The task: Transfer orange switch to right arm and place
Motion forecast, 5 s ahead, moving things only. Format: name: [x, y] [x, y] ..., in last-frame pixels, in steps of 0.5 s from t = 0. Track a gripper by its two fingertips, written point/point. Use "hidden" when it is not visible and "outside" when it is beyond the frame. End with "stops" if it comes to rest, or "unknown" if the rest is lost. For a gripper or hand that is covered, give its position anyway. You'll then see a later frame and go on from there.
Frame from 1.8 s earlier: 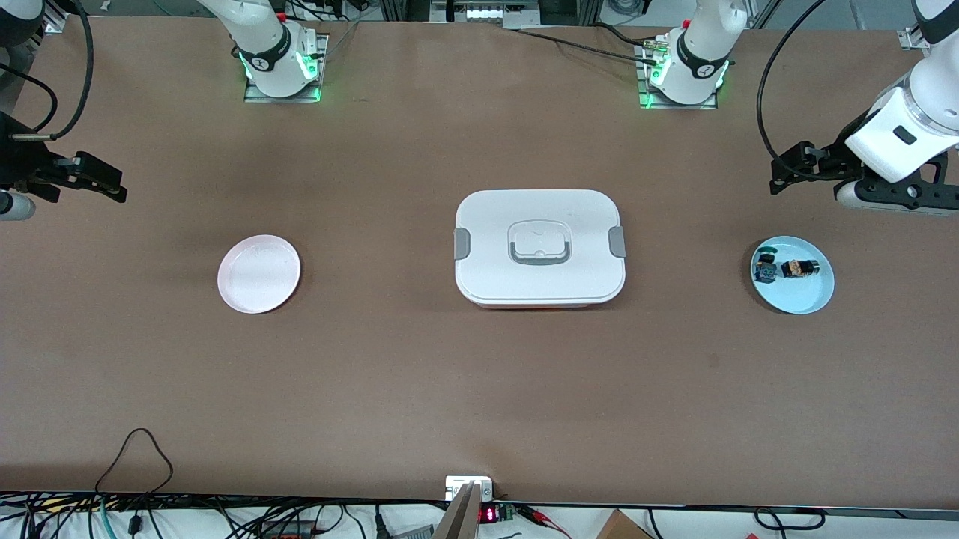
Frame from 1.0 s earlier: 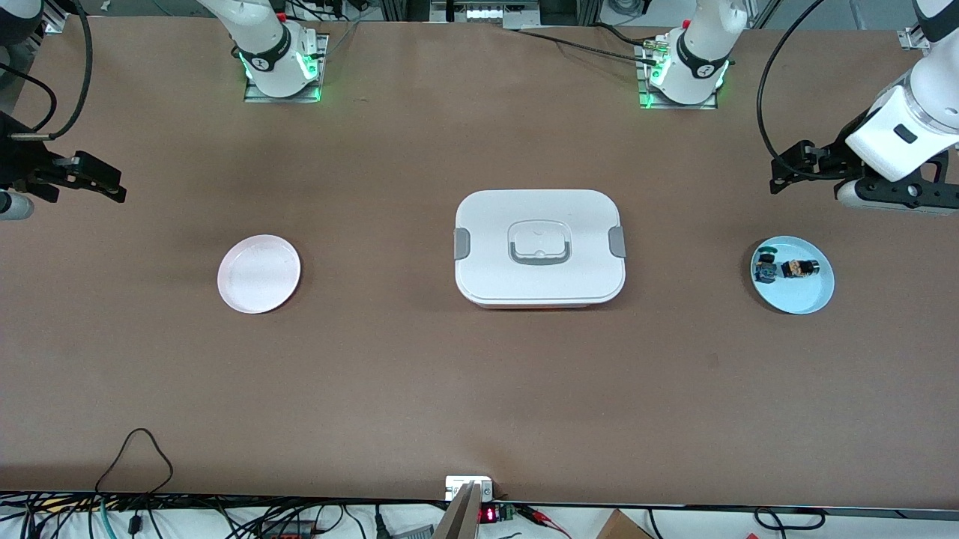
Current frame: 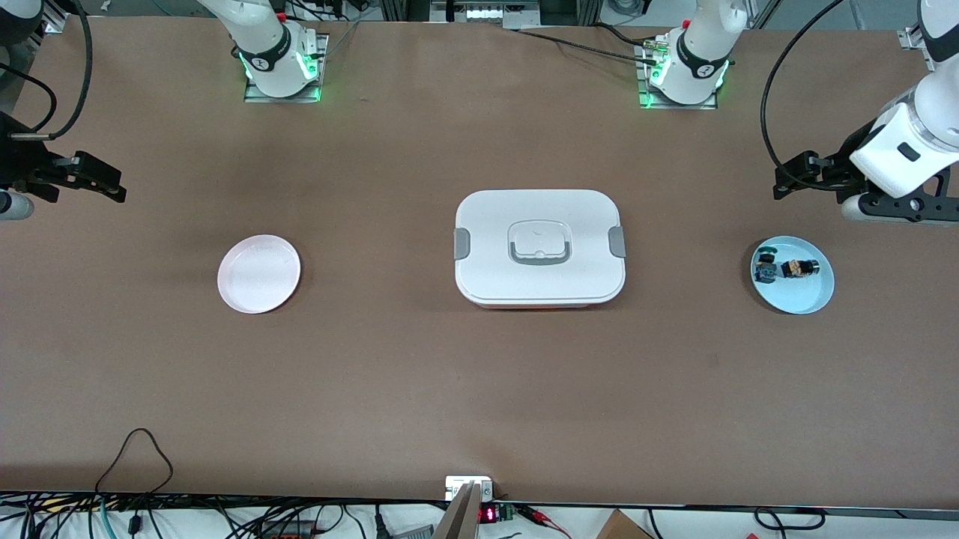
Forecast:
orange and black switch: [800, 268] [800, 268] [800, 268] [800, 268] [800, 268] [799, 265] [797, 264] [801, 266] [806, 268] [817, 264] [786, 246]
robot's left gripper: [776, 194]/[834, 198] [811, 225]/[864, 221] [834, 251]/[885, 243] [812, 277]/[858, 272] [793, 282]/[834, 279] [787, 273]/[827, 271] [783, 269]/[822, 267] [784, 269]/[822, 267] [790, 274]/[819, 272] [805, 270]/[837, 270] [789, 247]/[822, 252]

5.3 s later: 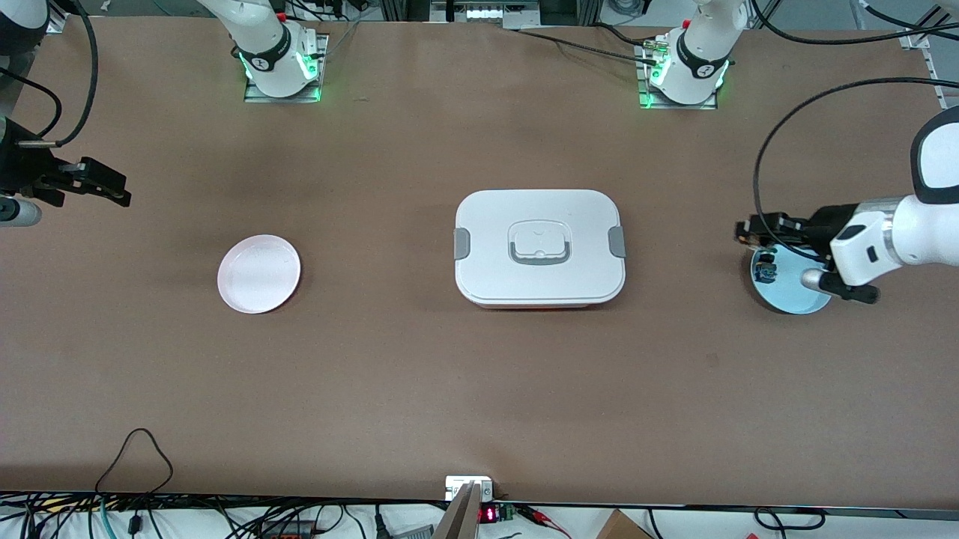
orange and black switch: [748, 232] [661, 231] [574, 229] [487, 228] [477, 225] stops
robot's left gripper: [736, 228]/[763, 238] [652, 199]/[661, 223] [550, 203]/[552, 242] [483, 206]/[482, 250] [471, 202]/[470, 245] stops
robot's right gripper: [64, 202]/[125, 202] [65, 204]/[126, 204] [96, 206]/[150, 202] [188, 212]/[221, 201] [277, 203]/[278, 194] [354, 206]/[349, 198] [406, 210]/[401, 207] [441, 223]/[435, 223] [453, 226]/[449, 224] [465, 217]/[462, 214] [468, 221]/[466, 218]

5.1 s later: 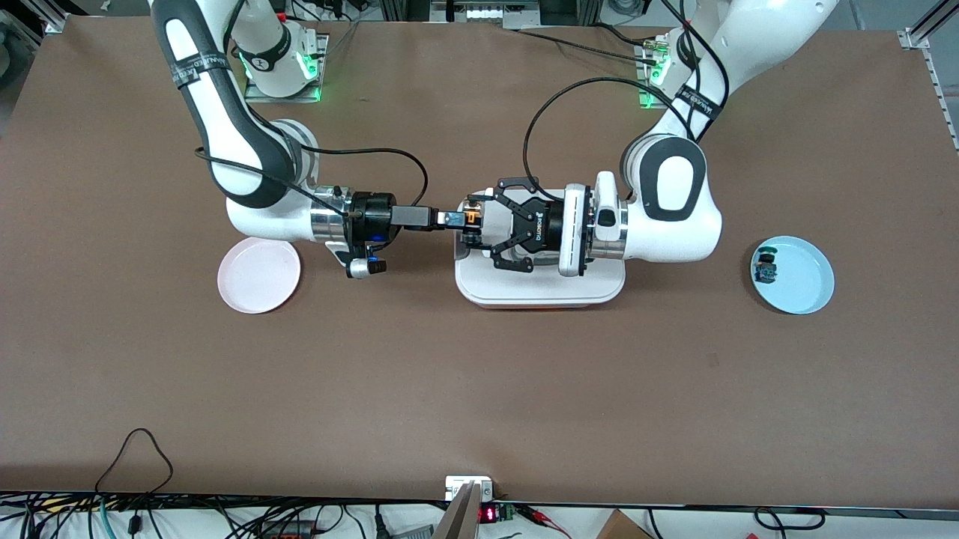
orange and black switch: [472, 225] [471, 225] [470, 224] [470, 223] [470, 223] [423, 221] [367, 219] [313, 219] [272, 232] [240, 255] [244, 265]
robot's left gripper: [467, 201]/[466, 243] [467, 200]/[465, 243] [467, 201]/[465, 243] [473, 195]/[471, 251] [515, 179]/[514, 236] [591, 172]/[607, 222] [686, 208]/[732, 240] [773, 223]/[844, 237] [789, 225]/[850, 222] [785, 192]/[847, 192] [787, 195]/[848, 195]
robot's right gripper: [469, 222]/[467, 220] [477, 223]/[476, 220] [484, 223]/[483, 221] [484, 224]/[483, 222] [483, 223]/[483, 222] [450, 220]/[449, 216] [374, 222]/[375, 216] [319, 220]/[327, 211] [255, 232]/[266, 216] [230, 262]/[239, 244] [235, 278]/[240, 260]

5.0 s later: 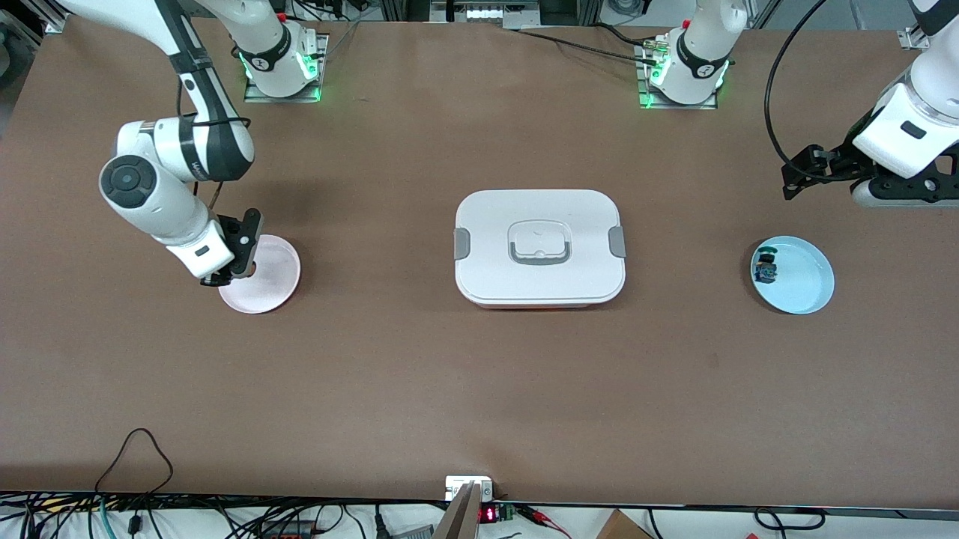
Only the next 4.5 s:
robot's right gripper: [235, 278]/[240, 260] [245, 279]/[246, 263] [252, 279]/[252, 264] [255, 283]/[255, 260] [220, 287]/[226, 246] [170, 284]/[196, 237] [168, 244]/[216, 225] [144, 222]/[198, 218] [79, 217]/[140, 215] [83, 196]/[143, 194]

